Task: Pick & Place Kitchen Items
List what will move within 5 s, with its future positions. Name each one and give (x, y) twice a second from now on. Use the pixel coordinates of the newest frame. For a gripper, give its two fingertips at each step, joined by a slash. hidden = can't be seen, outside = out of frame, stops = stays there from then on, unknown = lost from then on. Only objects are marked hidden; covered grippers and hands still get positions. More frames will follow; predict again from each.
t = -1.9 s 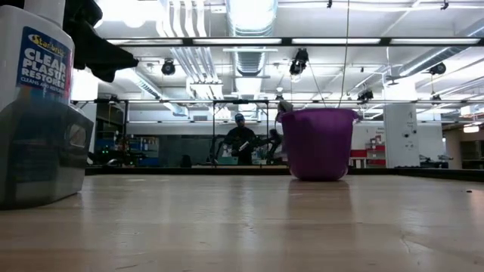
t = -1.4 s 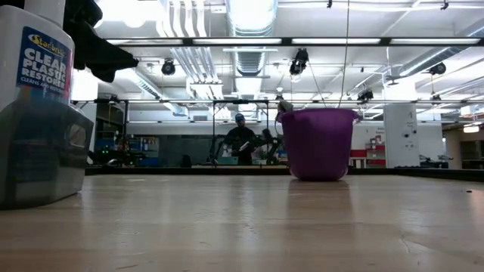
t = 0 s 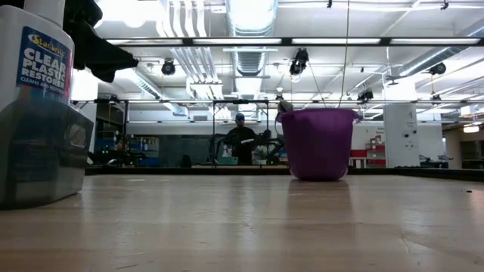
robot's left gripper: (136, 60)/(131, 55) (136, 60)/(131, 55) (136, 60)/(131, 55) (136, 60)/(131, 55) (136, 60)/(131, 55) (136, 60)/(131, 56) (123, 30)/(112, 23) (121, 46)/(110, 39) (117, 49)/(105, 41) (116, 56)/(105, 49) (117, 59)/(106, 49)

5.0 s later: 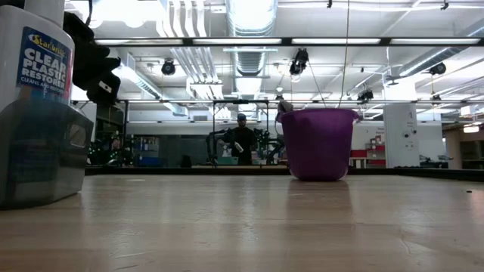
robot's left gripper: (117, 59)/(106, 49) (120, 57)/(110, 47) (128, 69)/(122, 58) outside outside outside outside outside outside outside outside

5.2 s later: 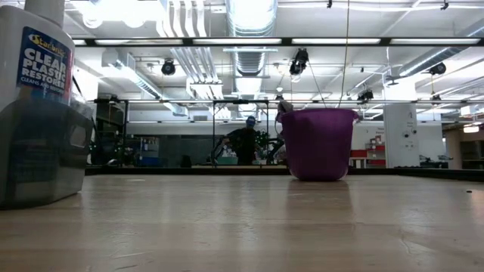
clear Windex spray bottle with red trigger: hidden (39, 88) (26, 91) (27, 74) (30, 49) (50, 48) (66, 46) (57, 53) (57, 55) (65, 60) (73, 64)
white Star brite bottle with blue label: (35, 98) (85, 121) (74, 139) stops

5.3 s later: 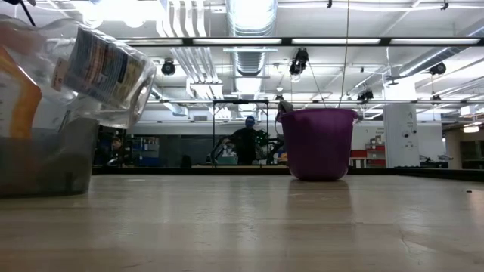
clear Windex spray bottle with red trigger: (77, 66) (85, 73) (88, 74) (125, 97) (168, 143) (174, 166) (172, 172) stops
robot's left gripper: outside outside outside (75, 22)/outside outside outside outside outside outside outside (158, 58)/(158, 58)
robot's right gripper: outside outside outside outside outside (292, 49)/(271, 46) (251, 103)/(222, 90) (239, 93)/(221, 85) (248, 102)/(242, 101) (279, 93)/(276, 93) (246, 99)/(244, 99)

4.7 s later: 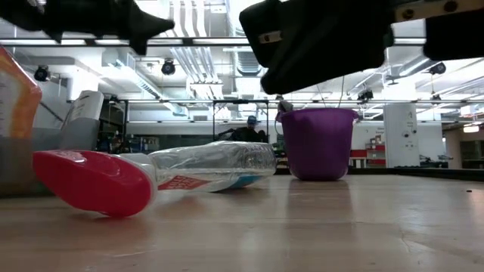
clear Windex spray bottle with red trigger: (172, 172) (172, 172) (171, 171) (171, 166) (193, 160) (185, 94) (208, 23) (178, 5) (130, 13) (87, 38) (67, 57)
robot's left gripper: (175, 20)/(175, 20) (155, 71)/(155, 71) (153, 86)/(153, 86) (153, 88)/(153, 88) (153, 89)/(153, 89) (152, 91)/(152, 91) stops
robot's right gripper: (273, 87)/(270, 87) (242, 108)/(231, 106) (209, 156)/(176, 136) (172, 187)/(150, 168) (171, 187)/(167, 182) (157, 95)/(155, 95) outside outside outside outside outside

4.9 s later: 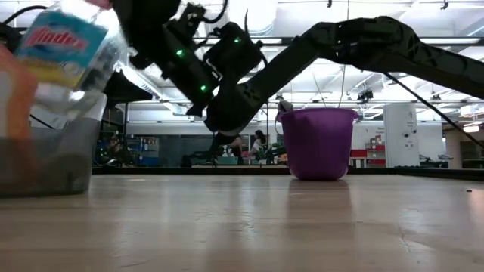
clear Windex spray bottle with red trigger: (68, 53) (65, 75) (61, 81) (56, 84) (53, 86) stops
grey translucent plastic bin: (48, 161) (60, 162) stops
white Star brite bottle with blue label: (76, 140) (88, 139) stops
orange cleaner spray bottle: (14, 117) (29, 106) (32, 104) stops
robot's left gripper: (151, 95)/(151, 95) (151, 95)/(151, 95) (151, 95)/(151, 95) (151, 96)/(151, 96) (151, 96)/(151, 96) (151, 96)/(151, 96) (151, 96)/(151, 96) (136, 71)/(136, 71) (138, 61)/(138, 61) (128, 49)/(128, 49) (109, 33)/(109, 33)
robot's right gripper: outside (77, 7)/(78, 10) (57, 21)/(65, 41) outside/(54, 19) outside outside outside outside outside outside outside

